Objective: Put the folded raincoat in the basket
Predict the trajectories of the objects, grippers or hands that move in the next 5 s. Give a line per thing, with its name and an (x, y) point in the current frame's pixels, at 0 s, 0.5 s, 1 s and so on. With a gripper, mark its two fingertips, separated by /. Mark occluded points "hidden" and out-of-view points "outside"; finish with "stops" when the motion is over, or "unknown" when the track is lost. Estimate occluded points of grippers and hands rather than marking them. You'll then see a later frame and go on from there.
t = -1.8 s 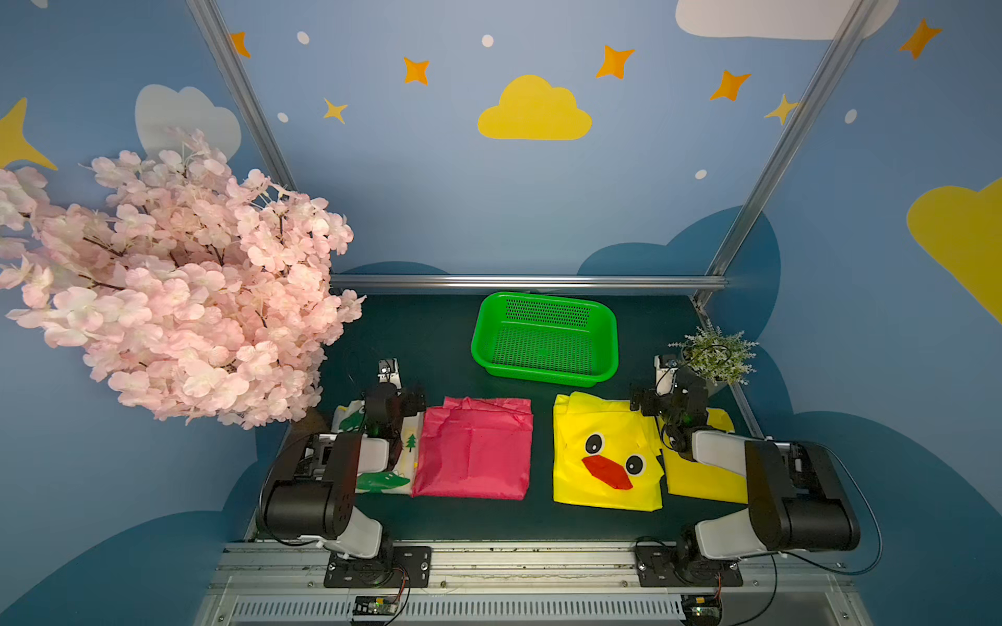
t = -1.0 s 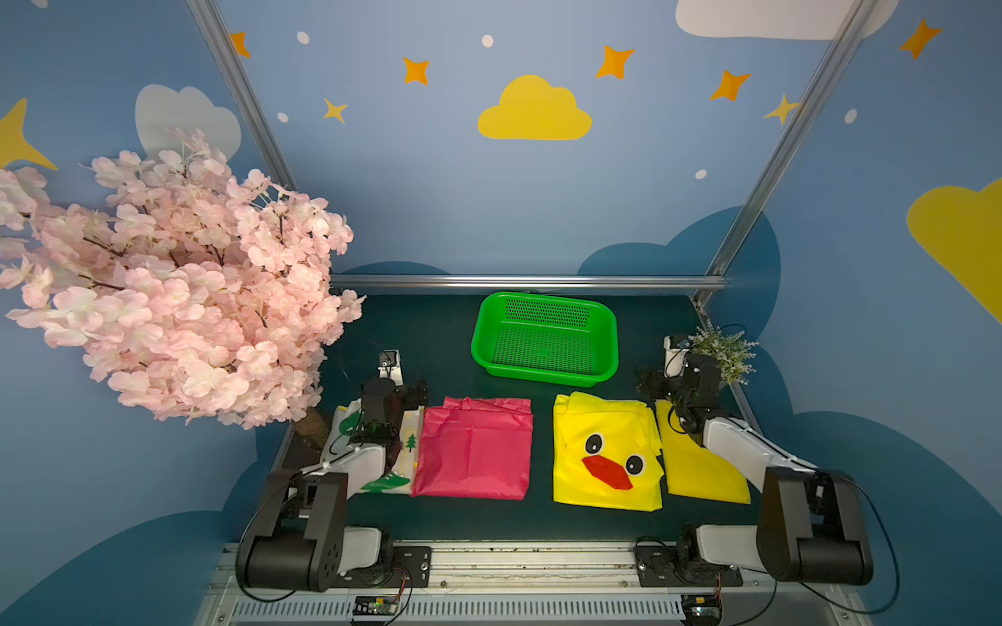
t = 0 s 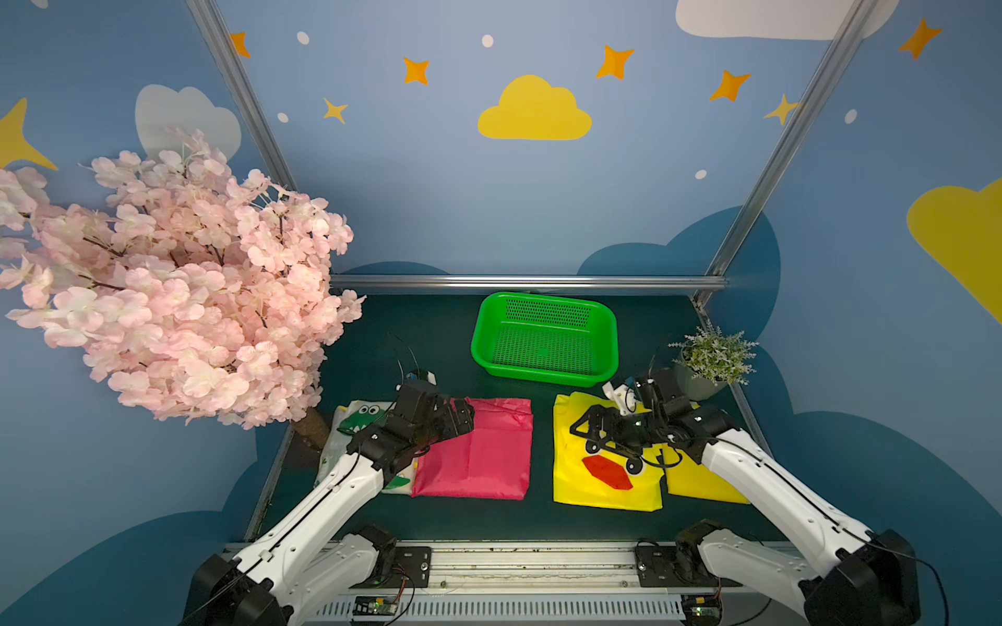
pink folded raincoat: (474, 448) (474, 448) (473, 448) (474, 448) (498, 454) (496, 455) (493, 457) (502, 414) (514, 369) (546, 325) (542, 329)
left gripper: (468, 402)/(473, 423) (454, 401)/(462, 421) (451, 401)/(461, 419) (450, 402)/(461, 419) (457, 416)/(468, 437) (459, 426)/(468, 448) (451, 451)/(454, 457) (462, 411)/(465, 416) (476, 367)/(480, 372) (504, 319)/(505, 324) (502, 328)/(504, 333)
right gripper: (571, 427)/(589, 448) (531, 423)/(521, 449) (528, 428)/(522, 448) (526, 442)/(524, 448) (549, 454)/(548, 459) (546, 454)/(545, 459) (545, 459)/(543, 463) (552, 417)/(551, 421) (561, 371)/(561, 375) (585, 328)/(585, 332) (581, 332)/(581, 337)

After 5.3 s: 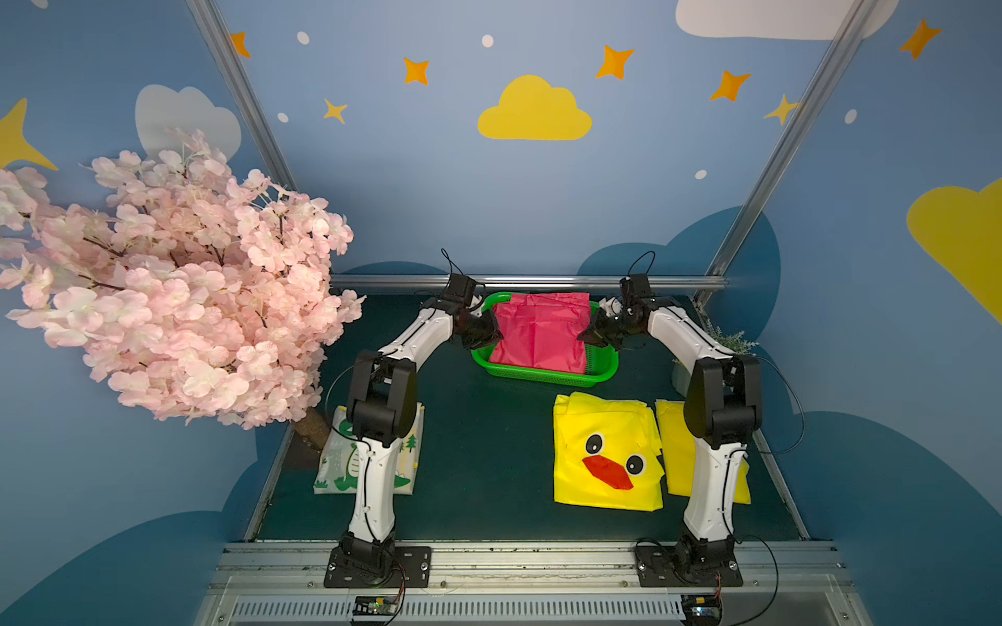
right gripper: (579, 335)/(579, 340) (559, 336)/(576, 349) (557, 331)/(578, 348) (556, 325)/(579, 341) (535, 333)/(559, 348) (521, 338)/(545, 350) (528, 335)/(551, 346) (535, 337)/(559, 351) stops

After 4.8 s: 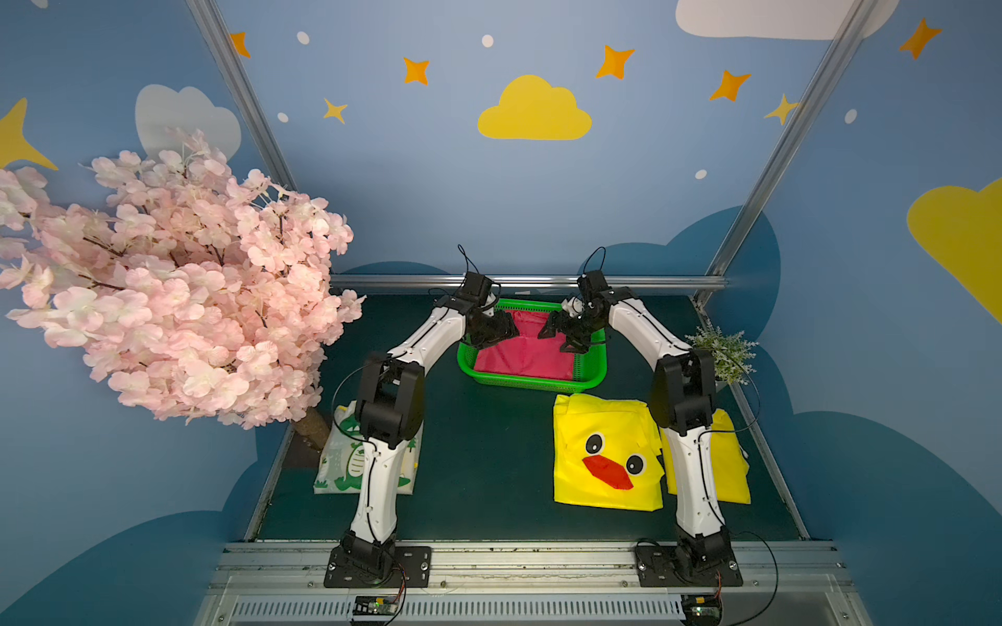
yellow duck-face raincoat: (607, 452) (607, 452) (607, 452) (607, 452) (607, 452) (607, 452) (607, 452) (607, 452) (583, 458) (553, 457) (548, 458)
left gripper: (515, 329)/(520, 335) (514, 330)/(518, 338) (506, 337)/(509, 345) (520, 318)/(523, 327) (523, 394)/(524, 405) (549, 430)/(549, 445) (563, 434)/(566, 445) (564, 438)/(566, 444) (539, 446)/(541, 451) (508, 449)/(510, 454) (503, 452)/(504, 456)
right gripper: (539, 335)/(561, 349) (537, 338)/(560, 352) (538, 336)/(560, 350) (546, 318)/(570, 332) (581, 377)/(604, 393) (606, 416)/(631, 435) (612, 419)/(638, 439) (612, 420)/(637, 440) (607, 426)/(631, 447) (589, 443)/(611, 461) (583, 454)/(591, 462)

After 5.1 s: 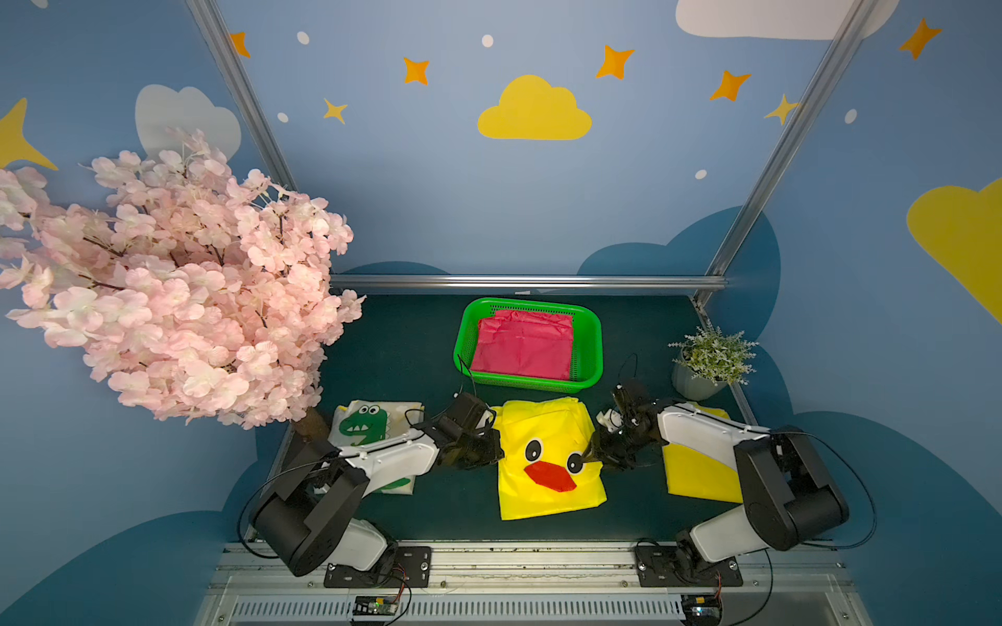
yellow duck-face raincoat: (548, 459) (545, 464) (539, 429) (526, 351) (528, 337) stops
left gripper: (503, 452)/(504, 457) (498, 457)/(499, 461) (492, 419)/(494, 424) (487, 337)/(489, 342) (491, 324)/(493, 329) (489, 330)/(491, 337) (501, 310)/(504, 320) (514, 326)/(517, 336) (512, 333)/(517, 344) (540, 332)/(546, 346) (592, 393)/(596, 408)
right gripper: (582, 455)/(587, 462) (586, 460)/(588, 465) (583, 432)/(585, 437) (567, 365)/(568, 370) (563, 349)/(566, 354) (560, 350)/(570, 356) (555, 336)/(571, 347) (537, 349)/(554, 360) (542, 354)/(559, 365) (562, 338)/(582, 352) (628, 363)/(647, 383)

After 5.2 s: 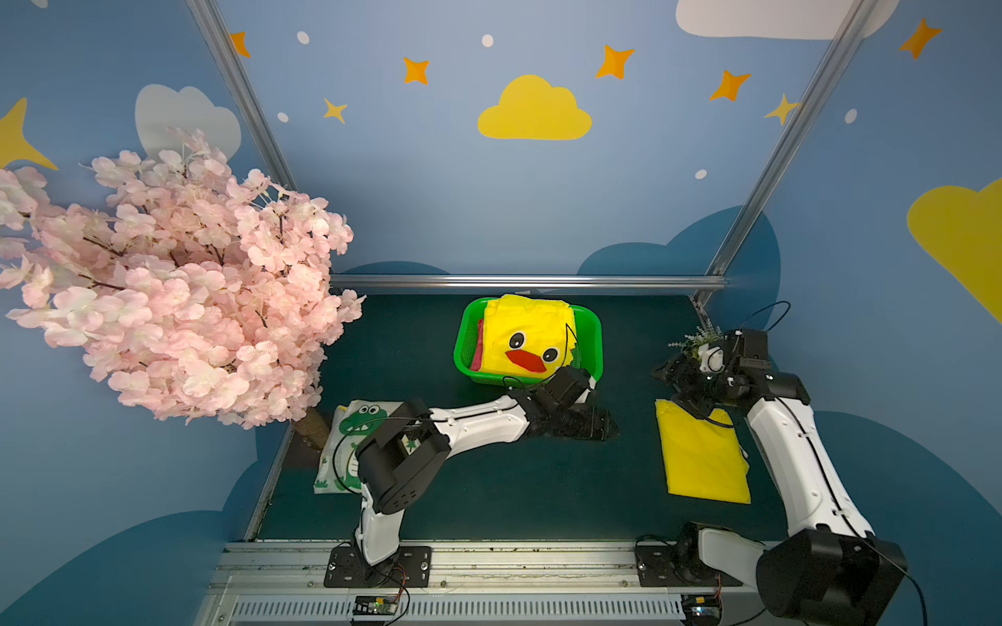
plain yellow folded raincoat: (701, 452) (701, 452) (703, 452) (699, 455) (659, 457) (598, 457) (574, 459) (565, 459) (565, 460) (568, 460) (571, 439)
left gripper: (612, 418)/(615, 434) (650, 428)/(653, 444) (674, 438)/(679, 453) (670, 450)/(674, 458) (623, 460)/(625, 466) (564, 462)/(565, 468) (540, 465)/(542, 470) (532, 467)/(534, 472) (531, 467)/(533, 472) (532, 461)/(534, 466) (529, 431)/(531, 435)
right gripper: (654, 372)/(673, 396) (665, 372)/(683, 399) (665, 372)/(684, 401) (664, 372)/(682, 401) (646, 382)/(666, 411) (622, 417)/(642, 443) (608, 443)/(627, 463) (594, 451)/(609, 464) (594, 455)/(596, 460) (600, 452)/(601, 457) (607, 434)/(609, 439)

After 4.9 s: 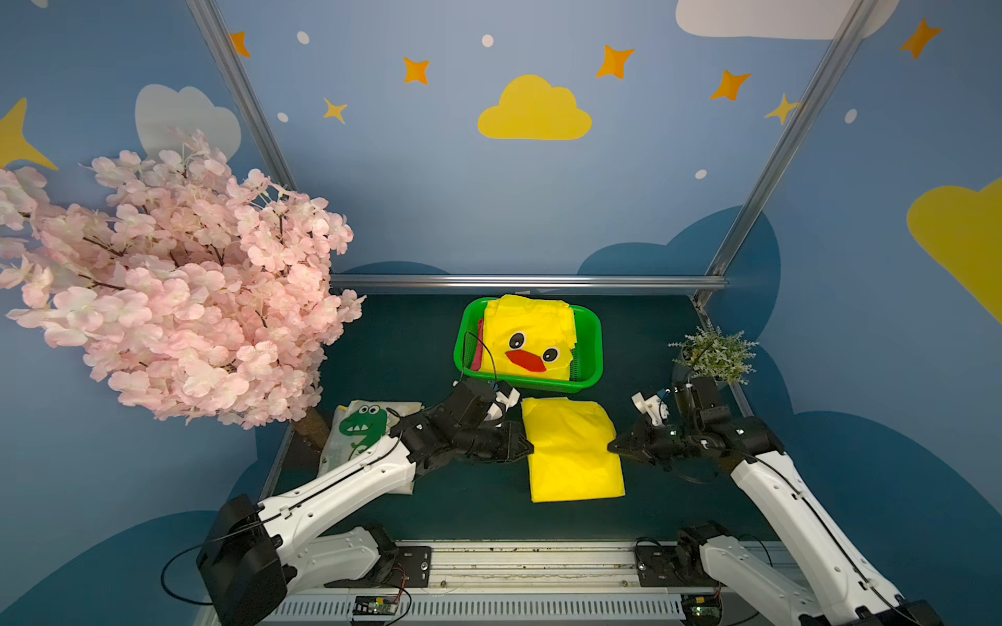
plain yellow folded raincoat: (571, 449) (571, 399) (568, 362) (551, 313) (522, 337) (530, 341) stops
left gripper: (532, 446)/(534, 451) (518, 369)/(520, 374) (506, 329)/(507, 333) (496, 336)/(498, 341) (486, 337)/(486, 342) (489, 342)/(491, 347) (503, 335)/(505, 341) (509, 336)/(511, 341) (514, 337)/(515, 343) (526, 352)/(528, 357) (529, 352)/(531, 357)
right gripper: (607, 444)/(609, 449) (606, 391)/(607, 396) (579, 330)/(581, 335) (554, 283)/(556, 288) (532, 325)/(535, 331) (544, 341)/(558, 354) (546, 329)/(568, 345) (525, 342)/(546, 354) (535, 325)/(555, 337) stops

